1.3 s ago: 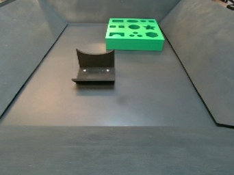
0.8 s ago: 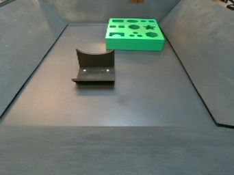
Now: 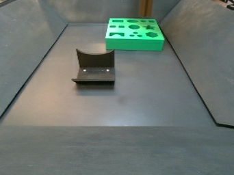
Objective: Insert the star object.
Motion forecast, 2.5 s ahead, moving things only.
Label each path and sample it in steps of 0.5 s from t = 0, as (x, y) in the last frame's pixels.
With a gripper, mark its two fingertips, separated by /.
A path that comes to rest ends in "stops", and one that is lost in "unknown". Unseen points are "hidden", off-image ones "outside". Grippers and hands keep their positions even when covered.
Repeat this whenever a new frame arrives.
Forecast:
brown star peg: (146, 3) (150, 10) (152, 15) (152, 15) (151, 18) (149, 22)
robot gripper: outside (149, 1)/(159, 2) (148, 2)/(158, 3) (148, 2)/(159, 4) (148, 5)/(158, 7) (146, 9)/(156, 11)

